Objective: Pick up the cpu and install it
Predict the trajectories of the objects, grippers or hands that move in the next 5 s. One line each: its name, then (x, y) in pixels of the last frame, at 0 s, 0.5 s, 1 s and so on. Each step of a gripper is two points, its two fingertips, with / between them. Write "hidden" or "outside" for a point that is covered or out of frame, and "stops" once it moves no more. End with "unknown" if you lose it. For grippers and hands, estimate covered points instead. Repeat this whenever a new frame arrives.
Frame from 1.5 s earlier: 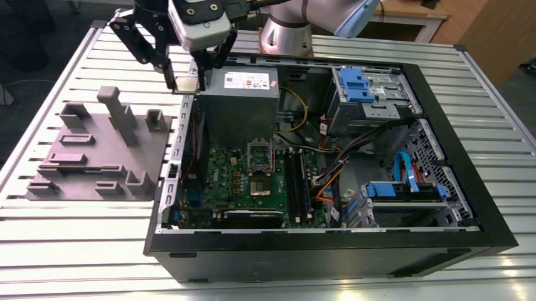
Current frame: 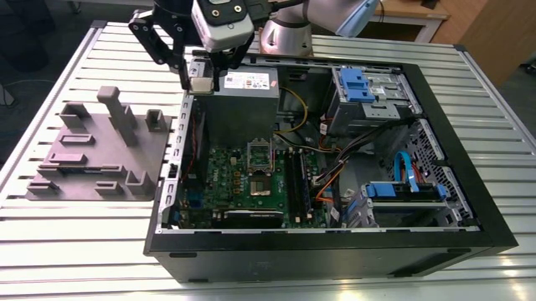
silver square CPU chip: (201, 85) (205, 86) (210, 86) (214, 86) (219, 86) (226, 86) (231, 86) (236, 86) (240, 87) (245, 87) (250, 87)
gripper: (217, 90)/(189, 89) (221, 90)/(194, 89) (226, 90)/(199, 89) (231, 90)/(204, 89) (236, 90)/(209, 89) (242, 90)/(215, 89) (246, 90)/(219, 89) (251, 91)/(224, 90) (255, 91)/(229, 90) (260, 91)/(233, 90) (264, 91)/(238, 90)

